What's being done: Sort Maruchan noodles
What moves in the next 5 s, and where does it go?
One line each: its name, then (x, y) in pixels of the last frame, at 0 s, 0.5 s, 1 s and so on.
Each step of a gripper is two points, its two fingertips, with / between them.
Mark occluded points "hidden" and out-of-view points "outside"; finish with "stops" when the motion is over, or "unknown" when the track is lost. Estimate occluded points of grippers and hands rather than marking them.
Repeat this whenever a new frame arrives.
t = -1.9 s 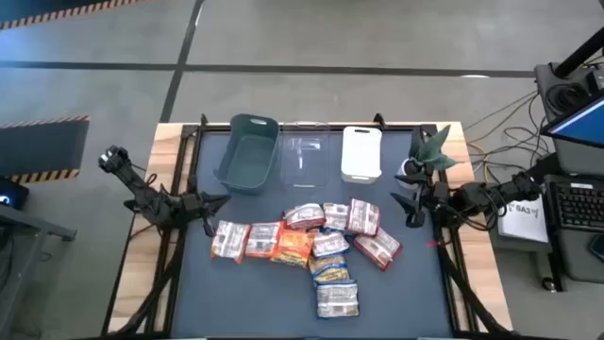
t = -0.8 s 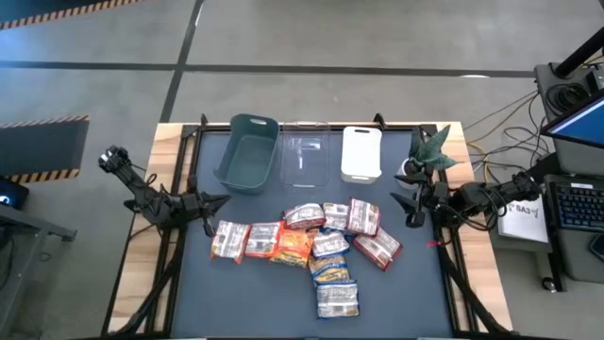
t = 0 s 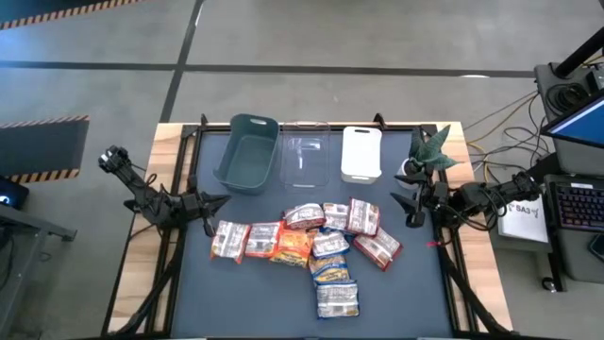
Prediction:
robot's left gripper: (230, 197)/(230, 197) (230, 197)/(230, 197) (230, 196)/(230, 196) (219, 182)/(219, 182) (223, 193)/(223, 193) (237, 194)/(237, 194) (244, 194)/(244, 194) (250, 199)/(250, 199) (252, 194)/(252, 194) stops
robot's right gripper: (386, 196)/(389, 181) (386, 196)/(389, 181) (388, 194)/(389, 182) (384, 193)/(384, 180) (357, 197)/(361, 184) (350, 200)/(356, 188) (343, 222)/(353, 213) (354, 238)/(365, 230) (353, 234)/(363, 226) (355, 228)/(365, 218) (360, 236)/(363, 221)

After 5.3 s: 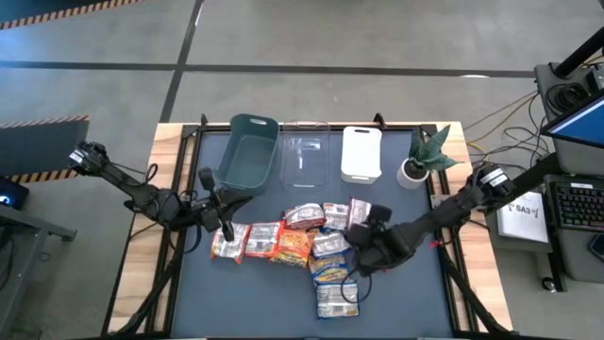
dark red noodle packet: (363, 217) (362, 216) (361, 214) (360, 213) (360, 212) (360, 212) (359, 209) (349, 193) (324, 165) (303, 134) (302, 130)
robot's right gripper: (356, 239)/(361, 225) (357, 234)/(363, 222) (354, 232)/(360, 221) (356, 227)/(360, 221) (356, 227)/(360, 221) (357, 226)/(360, 220) (357, 226)/(360, 220) (349, 213)/(352, 208) (324, 178)/(328, 173) (304, 131)/(307, 127) (304, 140)/(306, 136)

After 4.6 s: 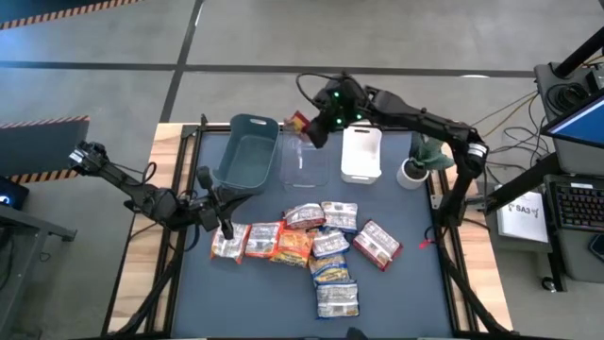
dark red noodle packet: (302, 127) (302, 131) (305, 145) (305, 152) (306, 156) stops
robot's left gripper: (252, 193)/(252, 193) (252, 193)/(252, 193) (252, 193)/(252, 193) (252, 193)/(252, 193) (252, 193)/(252, 193) (252, 194)/(252, 194) (265, 204)/(265, 204) (267, 239)/(267, 239) (263, 261)/(263, 262) (263, 256)/(267, 268) (256, 249)/(263, 263)
robot's right gripper: (304, 130)/(307, 126) (305, 140)/(307, 136) (305, 148)/(307, 142) (305, 152)/(307, 144) (309, 156)/(314, 145) (311, 194)/(313, 182) (333, 223)/(333, 209) (348, 218)/(348, 203) (352, 216)/(352, 201) stops

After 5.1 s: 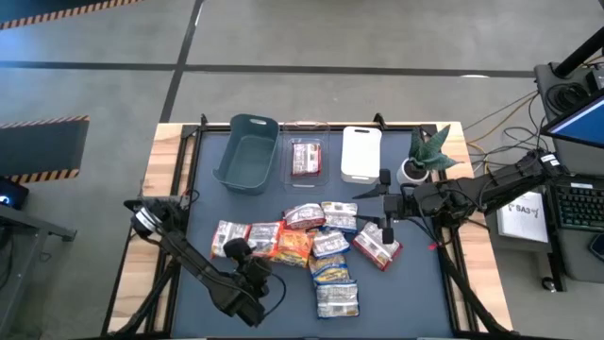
orange noodle packet: (264, 239) (264, 239) (265, 236) (267, 235) (260, 221) (253, 185) (251, 144) (245, 134) (246, 142) (245, 144) (251, 145)
robot's left gripper: (256, 247)/(263, 261) (257, 243)/(264, 255) (259, 241)/(263, 248) (260, 243)/(263, 246) (252, 231)/(254, 233) (246, 198)/(248, 200) (240, 149)/(242, 151) (235, 132)/(236, 133) (241, 146)/(243, 147) (240, 146)/(242, 147) (247, 148)/(249, 148)

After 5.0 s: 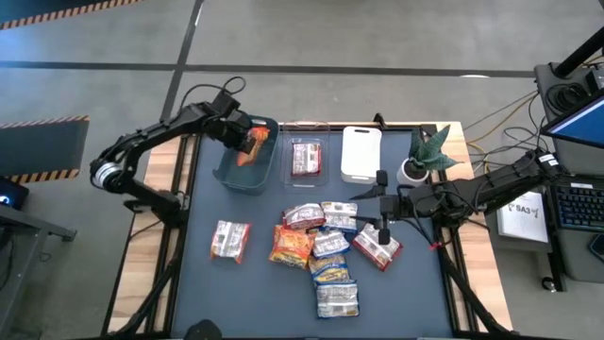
robot's left gripper: (247, 148)/(249, 148) (251, 148)/(254, 149) (239, 137)/(243, 140) (244, 142)/(247, 145) (281, 161)/(282, 166) (285, 192)/(285, 198) (275, 184)/(275, 190) stops
robot's right gripper: (350, 216)/(350, 201) (350, 216)/(350, 201) (350, 216)/(350, 201) (350, 216)/(350, 201) (348, 210)/(349, 196) (334, 231)/(336, 218) (330, 235)/(331, 221) (321, 225)/(321, 213) (321, 226)/(320, 213) (317, 224)/(317, 212) (316, 220)/(316, 216)

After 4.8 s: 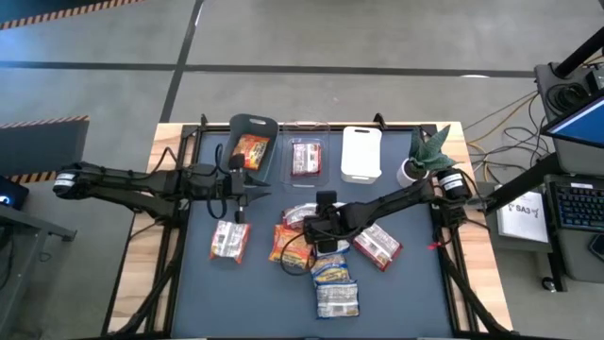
dark red noodle packet: (303, 216) (303, 217) (302, 217) (302, 201) (301, 177) (300, 162) (299, 146) (298, 146) (301, 144) (304, 171) (305, 174)
robot's left gripper: (270, 186)/(270, 192) (271, 185)/(271, 191) (271, 181)/(272, 187) (265, 177)/(266, 183) (252, 169)/(253, 176) stops
robot's right gripper: (316, 222)/(316, 214) (312, 218)/(312, 215) (313, 213)/(313, 213) (314, 198)/(314, 198) (312, 163)/(312, 163) (308, 139)/(308, 139) (302, 140)/(302, 140) (302, 140)/(302, 140) (305, 139)/(308, 136) (306, 136)/(312, 131) (309, 163)/(309, 162)

